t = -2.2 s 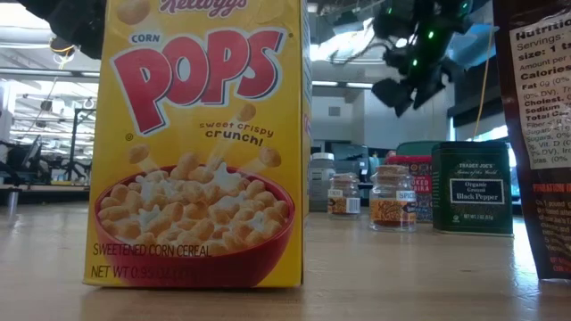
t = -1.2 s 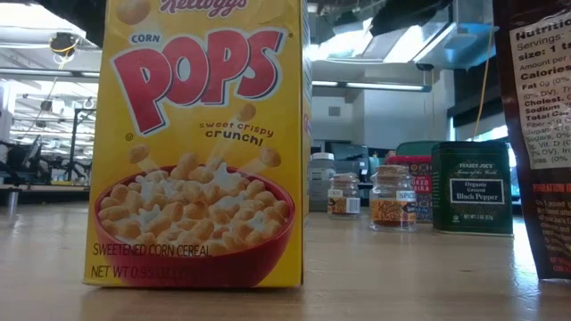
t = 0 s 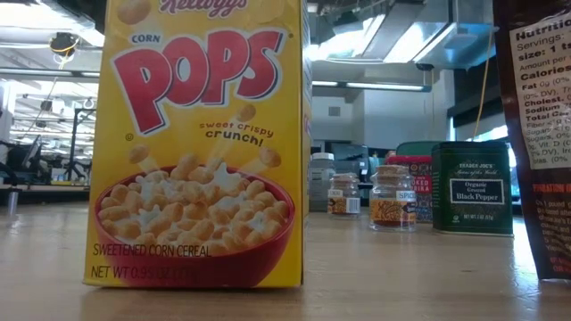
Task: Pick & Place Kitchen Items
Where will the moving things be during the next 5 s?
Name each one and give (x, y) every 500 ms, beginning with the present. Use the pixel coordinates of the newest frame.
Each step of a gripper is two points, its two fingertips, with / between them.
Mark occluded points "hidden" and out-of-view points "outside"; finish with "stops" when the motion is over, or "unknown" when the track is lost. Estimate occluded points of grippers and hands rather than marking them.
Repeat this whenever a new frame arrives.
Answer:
orange spice bottle: hidden hidden hidden hidden hidden hidden hidden hidden (471, 29) (400, 18) (350, 23)
robot's left gripper: (198, 57)/(188, 40) (210, 33)/(201, 14) (212, 26)/(203, 8) (217, 27)/(211, 9) (221, 12)/outside (221, 12)/outside (220, 13)/outside (221, 18)/outside (225, 15)/(214, 5) outside (311, 3)/outside
robot's right gripper: outside outside outside outside/(569, 199) outside/(548, 198) (562, 215)/(544, 209) (561, 215)/(544, 209) (557, 213)/(549, 210) (562, 71)/(548, 77) (393, 28)/(385, 35) (345, 40)/(341, 44)

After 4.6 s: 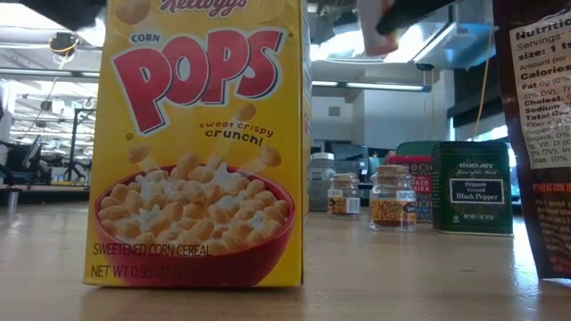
orange spice bottle: (377, 14) (344, 25) (332, 33) (321, 40) (321, 42) (320, 45) (318, 50) hidden hidden hidden hidden
robot's left gripper: outside outside (333, 3)/outside (337, 9)/outside (338, 11)/(340, 3) (338, 12)/(340, 5) (322, 16)/(324, 10) (257, 39)/(260, 36) (255, 68)/(259, 65) (268, 83)/(271, 79) (255, 92)/(262, 90)
robot's right gripper: (379, 30)/(372, 35) (344, 44)/(339, 48) (330, 48)/(326, 51) (322, 63)/(318, 65) (321, 62)/(317, 64) (322, 61)/(317, 66) (337, 73)/(336, 76) (374, 67)/(374, 64) (381, 66)/(382, 62) (386, 76)/(387, 71) (386, 80)/(389, 73)

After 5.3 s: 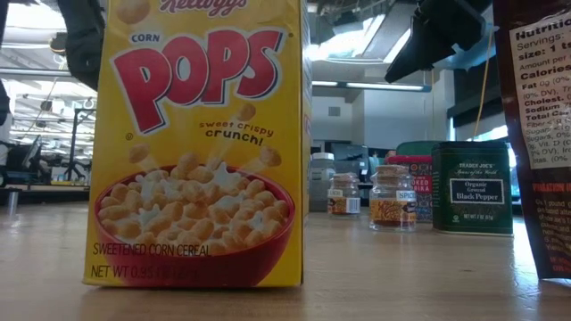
robot's left gripper: (253, 103)/(261, 101) (250, 119)/(258, 118) (250, 114)/(258, 113) (258, 104)/(267, 103) (253, 87)/(263, 86) (236, 90)/(248, 88) (256, 104)/(269, 104) (253, 109)/(264, 109) (254, 106)/(266, 107) (250, 116)/(261, 117) (248, 126)/(259, 126)
robot's right gripper: (386, 80)/(389, 73) (387, 80)/(389, 74) (388, 81)/(389, 75) (388, 81)/(389, 75) (390, 82)/(389, 73) (403, 83)/(396, 73) (441, 75)/(419, 67) (474, 77)/(441, 66) (487, 71)/(450, 61) stops

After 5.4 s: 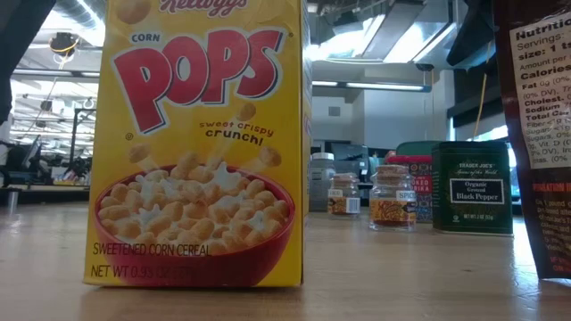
robot's left gripper: (249, 132)/(260, 132) (247, 138)/(259, 138) (247, 147)/(260, 147) (247, 146)/(261, 146) (268, 83)/(281, 87) outside outside (154, 64)/(155, 61) (149, 97)/(149, 95) (157, 79)/(157, 73) (168, 55)/(165, 50)
robot's right gripper: (487, 70)/(450, 61) (487, 71)/(450, 62) (487, 71)/(451, 62) (487, 72)/(451, 63) (466, 64)/(438, 54) (457, 28)/(410, 52) (357, 100)/(343, 110) (335, 166)/(330, 168) (340, 176)/(337, 174) (345, 178)/(342, 177) (345, 184)/(343, 183)

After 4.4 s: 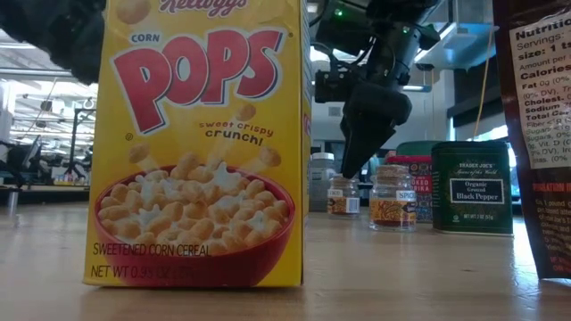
small glass spice jar with barcode: (344, 196) (344, 196) (341, 196) (341, 196) (341, 196) (341, 196) (341, 196) (338, 186) (323, 138) (310, 103) hidden
robot's left gripper: (153, 89)/(152, 83) (168, 54)/(166, 49) (167, 56)/(162, 51) (165, 59)/(160, 54) (164, 60)/(159, 55) (163, 63)/(158, 58) (162, 65)/(157, 61) (162, 67)/(156, 62) (162, 67)/(156, 62) (159, 67)/(152, 61) (157, 70)/(150, 65)
robot's right gripper: (345, 178)/(342, 176) (344, 179)/(342, 178) (336, 195)/(335, 192) (334, 207)/(333, 202) (335, 211)/(333, 206) (334, 202)/(333, 198) (336, 200)/(336, 196) (336, 199)/(335, 197) (317, 128)/(315, 131) (307, 114)/(308, 116) (296, 144)/(299, 145)

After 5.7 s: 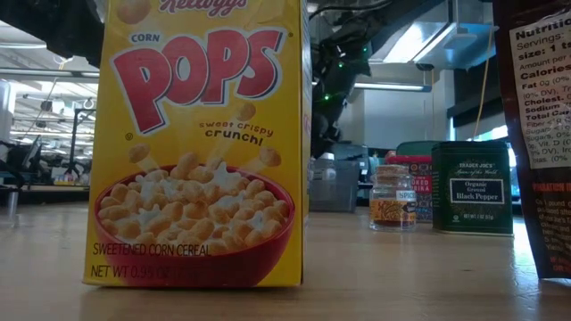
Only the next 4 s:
translucent gray plastic bin: (312, 186) (311, 186) (310, 186) (309, 186) (302, 186) stops
robot's left gripper: (156, 71)/(149, 66) (156, 71)/(149, 66) (157, 82)/(149, 79) (160, 80)/(152, 76) (160, 80)/(152, 77) (160, 80)/(151, 77) (157, 81)/(148, 76) (157, 81)/(147, 76) (159, 76)/(149, 69)
robot's right gripper: (296, 169)/(303, 169) (297, 176)/(305, 177) (292, 186)/(300, 186) (288, 184)/(299, 185) (280, 178)/(292, 182) (281, 165)/(296, 172) (316, 116)/(323, 123) (400, 87)/(379, 101) (420, 121)/(383, 133)

